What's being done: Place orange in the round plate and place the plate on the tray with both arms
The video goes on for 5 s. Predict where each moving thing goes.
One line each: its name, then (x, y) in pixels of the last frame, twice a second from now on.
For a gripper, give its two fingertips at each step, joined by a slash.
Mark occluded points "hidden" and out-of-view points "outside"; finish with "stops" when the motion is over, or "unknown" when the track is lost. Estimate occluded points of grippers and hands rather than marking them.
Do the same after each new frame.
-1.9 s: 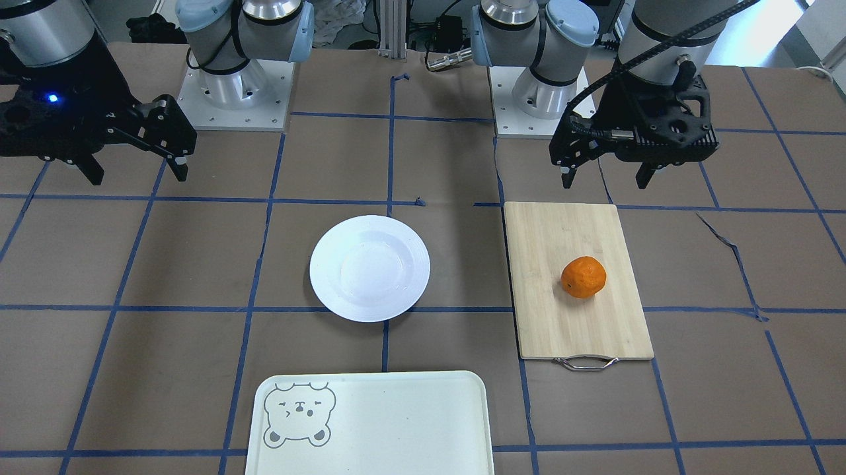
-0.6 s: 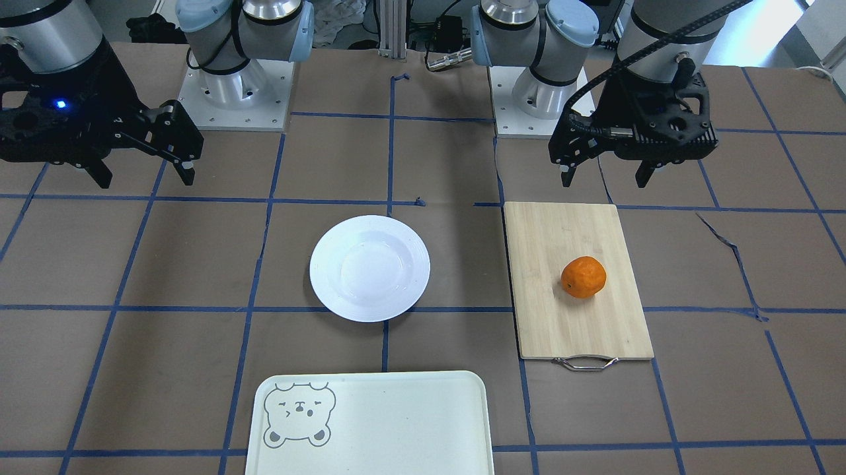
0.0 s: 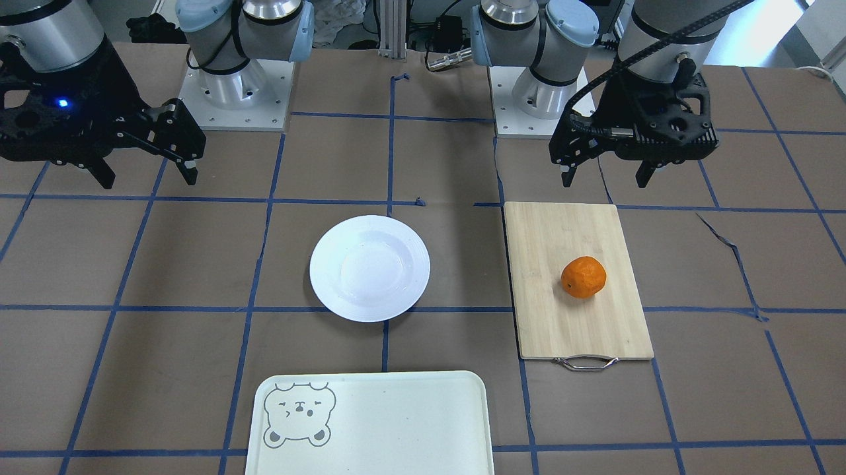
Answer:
robot's left gripper: (636, 181)/(569, 182) (637, 181)/(570, 182) (637, 181)/(570, 182) (631, 184)/(564, 185) (624, 184)/(558, 186) (625, 183)/(559, 184) (630, 183)/(564, 185) (629, 191)/(564, 193) (632, 194)/(569, 196) (639, 227)/(583, 232) (626, 264)/(582, 279)
robot's right gripper: (193, 182)/(117, 186) (194, 189)/(117, 193) (214, 201)/(138, 208) (227, 197)/(153, 204) (226, 199)/(151, 206) (222, 200)/(148, 206) (227, 202)/(154, 209) stops

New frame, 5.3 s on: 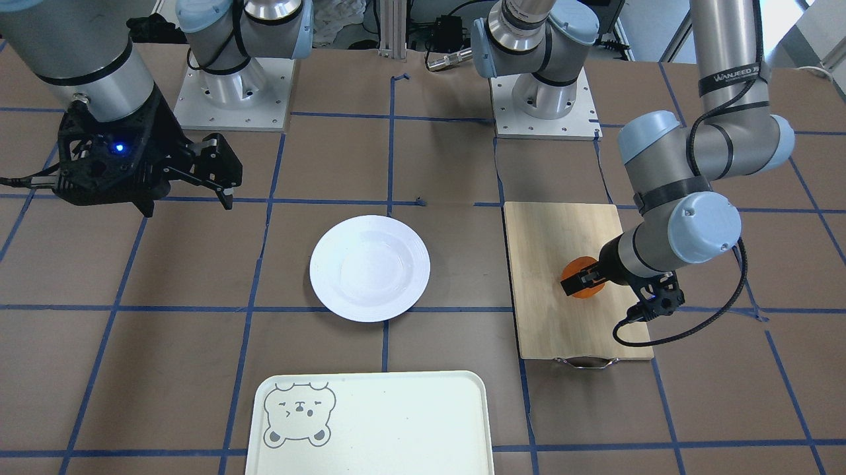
orange: (583, 277) (578, 280) (574, 283) (495, 271) (399, 257) (355, 256) stops
robot's left gripper: (607, 267)/(568, 285) (599, 271)/(561, 287) (595, 281)/(564, 293) (515, 273)/(479, 276) (409, 256)/(373, 256) (378, 254)/(342, 254) (401, 255)/(352, 256) (468, 210)/(410, 211) (532, 177)/(470, 176) (577, 188)/(514, 187) (583, 187)/(519, 185)
robot's right gripper: (228, 206)/(156, 213) (230, 206)/(159, 213) (229, 208)/(158, 215) (228, 210)/(157, 217) (228, 211)/(157, 218) (225, 215)/(154, 221) (237, 237)/(173, 245) (302, 269)/(255, 276) (343, 281)/(302, 283) (349, 279)/(310, 281) (351, 278)/(316, 279)

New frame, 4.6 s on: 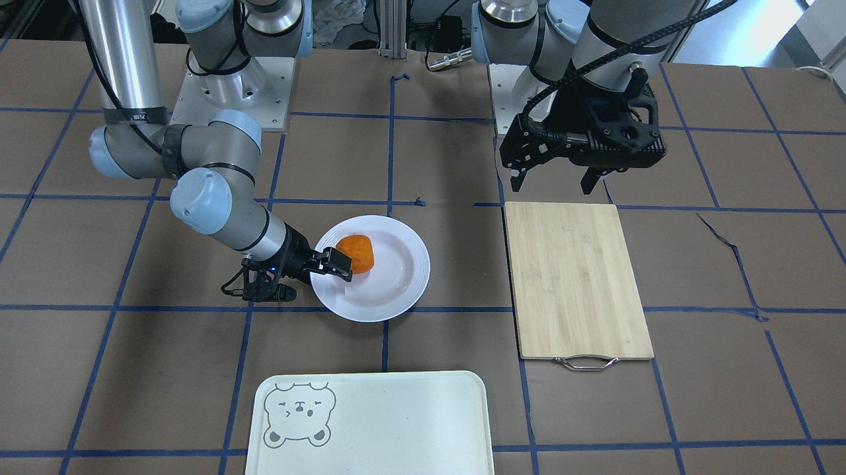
orange: (353, 255) (354, 254) (359, 255) (375, 273) (398, 304) (394, 358) (388, 413) (380, 447) (367, 446) (356, 445) (359, 445)
white round plate: (370, 268) (371, 269) (373, 270) (376, 279) (373, 299) (366, 351) (359, 405) (351, 438) (342, 439) (334, 439) (334, 439)
robot's right gripper: (350, 278)/(312, 280) (350, 278)/(318, 279) (344, 279)/(336, 279) (344, 275)/(340, 275) (336, 293)/(333, 293) (322, 372)/(319, 371) (313, 438)/(310, 437) (316, 436)/(314, 436) (298, 439)/(288, 437) (226, 448)/(177, 443) (166, 378)/(96, 377)

